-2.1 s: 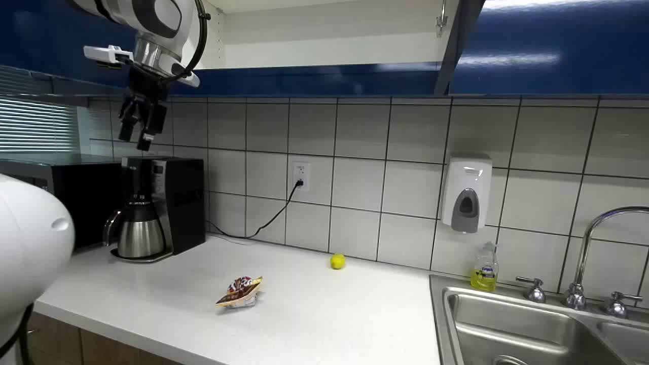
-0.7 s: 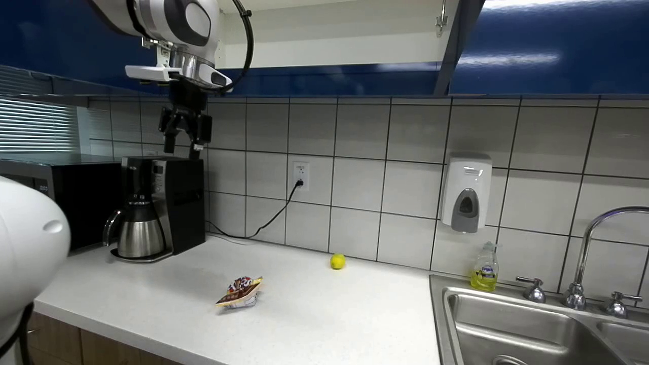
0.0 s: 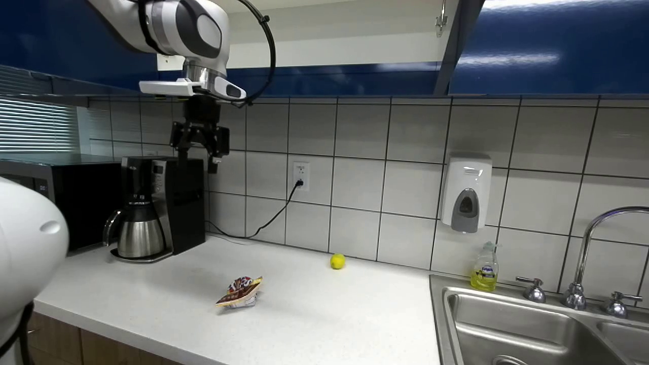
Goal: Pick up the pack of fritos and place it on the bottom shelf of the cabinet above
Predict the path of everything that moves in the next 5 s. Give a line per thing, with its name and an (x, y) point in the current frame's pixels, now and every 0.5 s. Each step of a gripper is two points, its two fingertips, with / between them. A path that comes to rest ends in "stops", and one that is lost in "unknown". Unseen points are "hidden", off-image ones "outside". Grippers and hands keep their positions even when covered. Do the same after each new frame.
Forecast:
gripper: (213, 174)/(183, 169) (219, 184)/(189, 181) (221, 204)/(190, 200) (225, 224)/(195, 219) (233, 248)/(204, 244) (240, 262)/(212, 257) (245, 267)/(217, 263) (249, 271)/(219, 269) (250, 274)/(219, 273) (254, 277)/(222, 278) (252, 280)/(221, 281)

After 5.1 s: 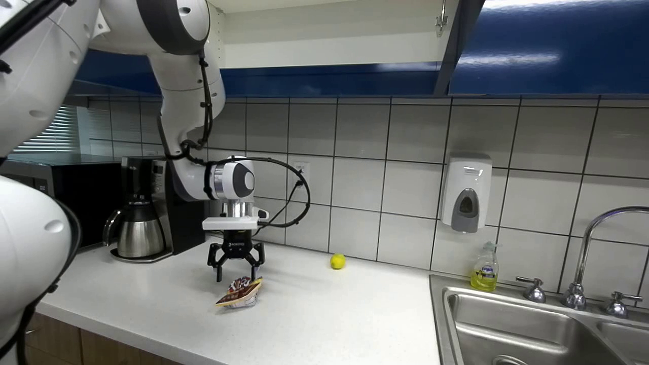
pack of Fritos chips: (240, 293) (240, 293) (240, 293) (240, 293) (240, 293) (239, 293) (238, 293) (230, 290) (216, 278) (209, 266) (203, 254)
gripper: (252, 280)/(221, 282) (253, 280)/(222, 282) (253, 280)/(222, 283) (253, 280)/(221, 282) (252, 280)/(220, 282) (250, 282)/(221, 284) (239, 288)/(229, 289) (229, 288)/(229, 288) (214, 273)/(214, 273) (211, 257)/(211, 257) (203, 248)/(202, 248)

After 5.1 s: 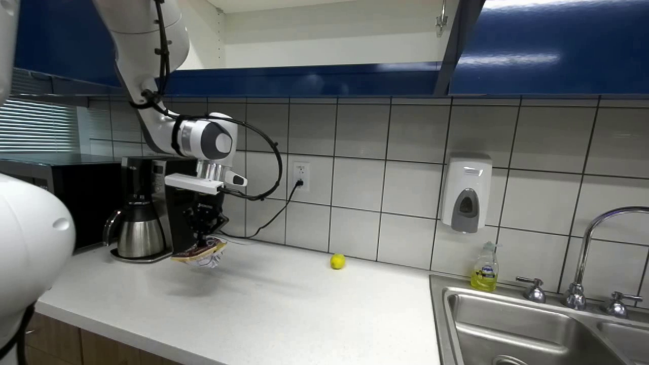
pack of Fritos chips: (202, 252) (193, 246) (184, 235) (181, 186) (179, 138) (177, 83) (188, 41) (208, 32) (233, 40) (257, 48) (269, 54)
gripper: (201, 248)/(200, 248) (190, 247)/(189, 247) (183, 231)/(183, 231) (180, 194)/(180, 193) (177, 138)/(177, 138) (175, 74)/(175, 74) (181, 30)/(181, 30) (211, 21)/(210, 21) (239, 31)/(238, 30) (259, 43)/(259, 43) (267, 56)/(267, 56)

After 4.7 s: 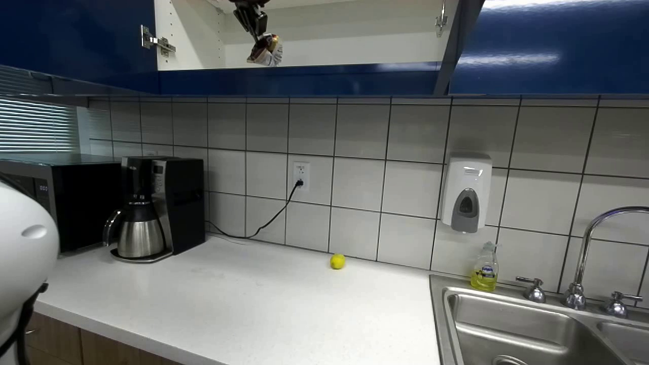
pack of Fritos chips: (266, 51) (271, 56) (274, 60) stops
gripper: (263, 48)/(263, 48) (268, 58)/(268, 58) (272, 61)/(265, 59) (267, 52)/(252, 44) (256, 41)/(241, 33) (236, 39)/(217, 38) (226, 53)/(197, 54) (223, 88)/(189, 88) (220, 127)/(185, 127) (209, 158)/(172, 157) (198, 169)/(160, 167)

